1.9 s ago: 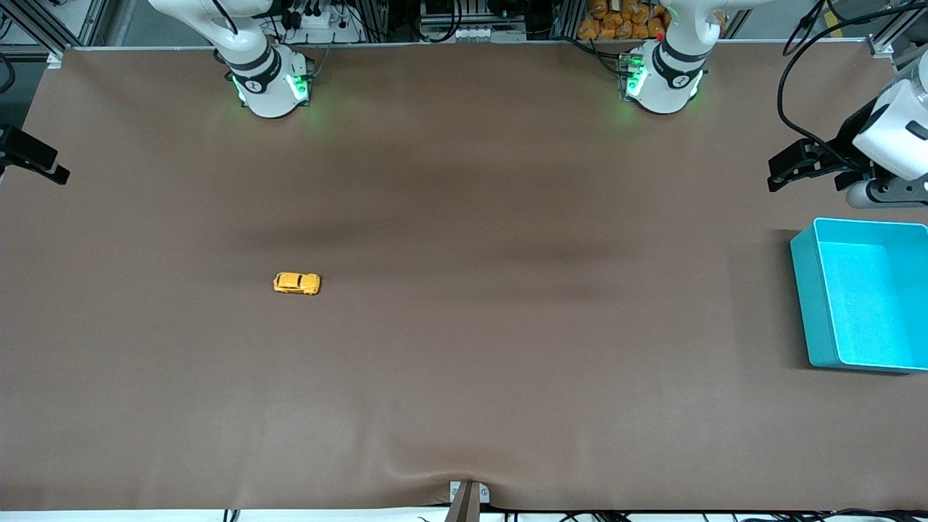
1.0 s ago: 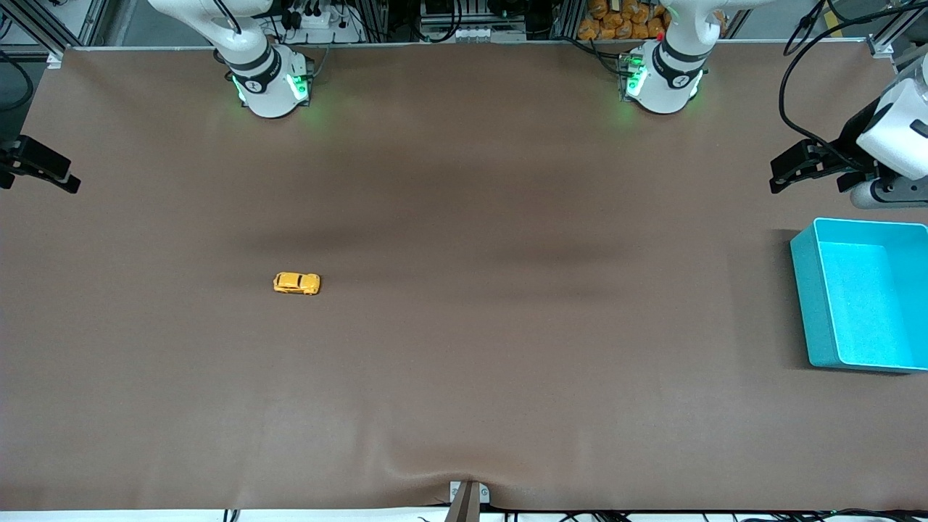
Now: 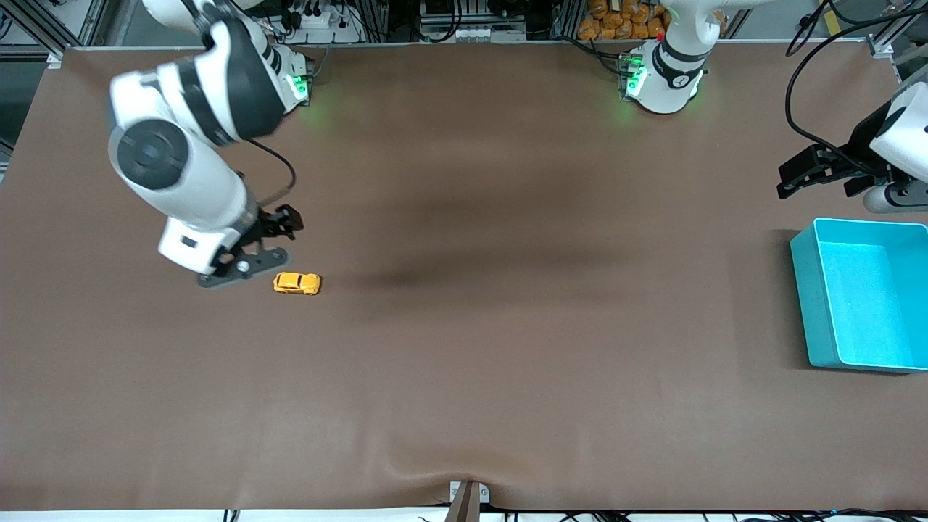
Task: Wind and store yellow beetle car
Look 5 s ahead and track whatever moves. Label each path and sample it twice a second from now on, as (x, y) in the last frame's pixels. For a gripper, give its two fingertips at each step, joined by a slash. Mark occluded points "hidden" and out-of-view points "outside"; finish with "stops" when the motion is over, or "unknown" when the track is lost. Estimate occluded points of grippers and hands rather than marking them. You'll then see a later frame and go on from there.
yellow beetle toy car: (297, 283) (297, 283) (297, 283) (297, 283) (297, 283) (297, 283) (297, 283) (297, 283) hidden hidden (267, 284)
robot's left gripper: (783, 193)/(844, 191) (783, 193)/(844, 191) (782, 184)/(843, 182) (799, 186)/(859, 182) (798, 185)/(859, 181) (799, 185)/(859, 181) (812, 186)/(872, 180) stops
robot's right gripper: (238, 250)/(288, 235) (277, 281)/(315, 253) (299, 281)/(328, 248) (318, 272)/(339, 235) (313, 283)/(325, 245) (291, 291)/(298, 254) (293, 288)/(299, 255) (290, 293)/(297, 263) (292, 293)/(297, 270) (286, 291)/(290, 274) (268, 291)/(272, 274)

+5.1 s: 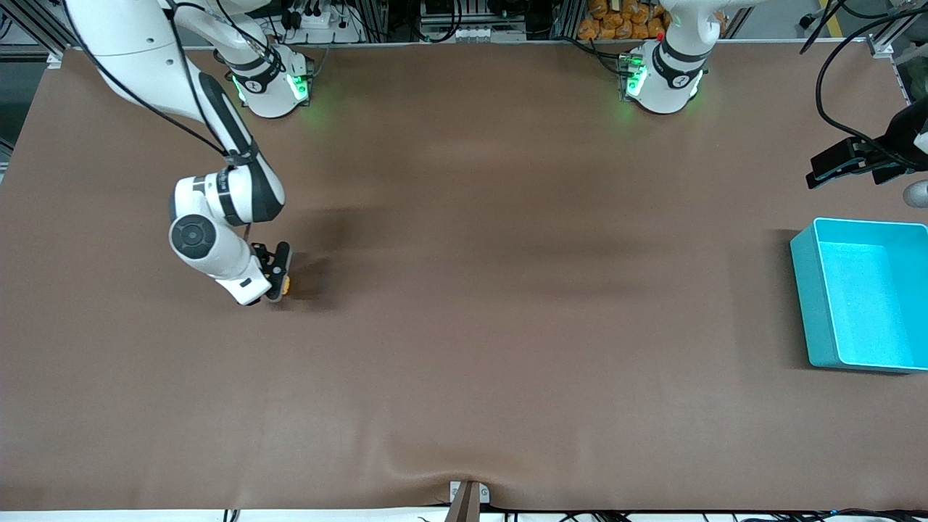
yellow beetle toy car: (267, 284) (239, 286) (206, 286) (205, 285) (267, 289) (503, 294) (693, 281) (755, 270) stops
robot's left gripper: (812, 183)/(872, 179) (813, 183)/(873, 179) (822, 184)/(881, 178) (821, 184)/(880, 178) (820, 184)/(879, 178) (820, 184)/(879, 178) (817, 183)/(876, 178) (796, 227)/(850, 221) (781, 258)/(827, 247) (786, 269)/(819, 243) (798, 266)/(813, 233)
robot's right gripper: (262, 292)/(266, 275) (233, 293)/(237, 276) (198, 293)/(202, 276) (180, 291)/(185, 274) (134, 291)/(143, 253) (92, 287)/(104, 248) (61, 279)/(73, 237) (29, 287)/(52, 241) (22, 267)/(67, 225) (20, 216)/(82, 192) (23, 199)/(90, 192)

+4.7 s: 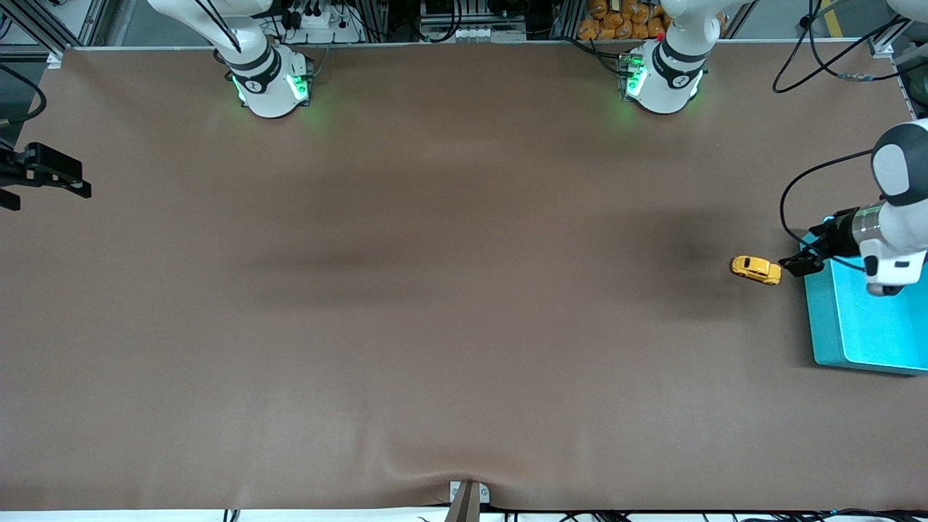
yellow beetle toy car: (755, 270) (755, 270) (755, 270) (755, 270) (755, 270) (757, 278) (778, 284) (840, 283) (909, 274) (906, 278) (891, 286)
robot's left gripper: (785, 263)/(811, 233) (791, 273)/(799, 238) (777, 286)/(778, 251) (764, 286)/(766, 252) (758, 283)/(762, 252) (752, 284)/(755, 268) (775, 293)/(781, 277) (838, 294)/(849, 279) (904, 281)/(921, 271) (895, 280)/(916, 277) (879, 284)/(900, 283)
robot's right gripper: (23, 203)/(89, 192) (27, 198)/(92, 195) (45, 191)/(105, 192) stops

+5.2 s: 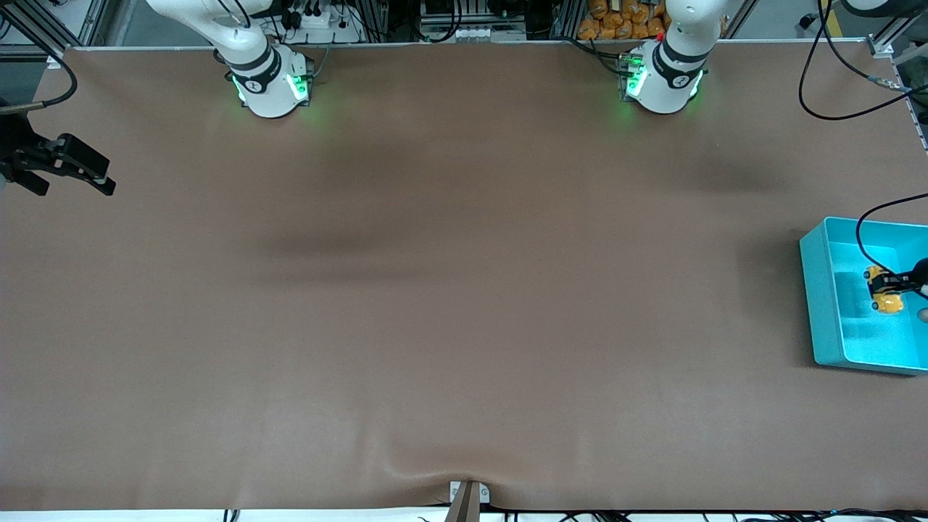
yellow beetle toy car: (884, 289) (875, 298) (866, 300) stops
robot's left gripper: (873, 291)/(894, 290) (865, 300)/(885, 300) (856, 300)/(876, 300) (857, 306)/(894, 305) (912, 305)/outside (857, 293)/(916, 293) (826, 242)/(892, 243) (807, 204)/(869, 202) (803, 180)/(866, 180) (796, 174)/(860, 175) (795, 172)/(860, 173)
robot's right gripper: (49, 190)/(111, 190) (49, 190)/(111, 190) (58, 185)/(119, 184) (56, 184)/(118, 183) (57, 184)/(119, 182) (57, 183)/(119, 182) (59, 181)/(121, 180) stops

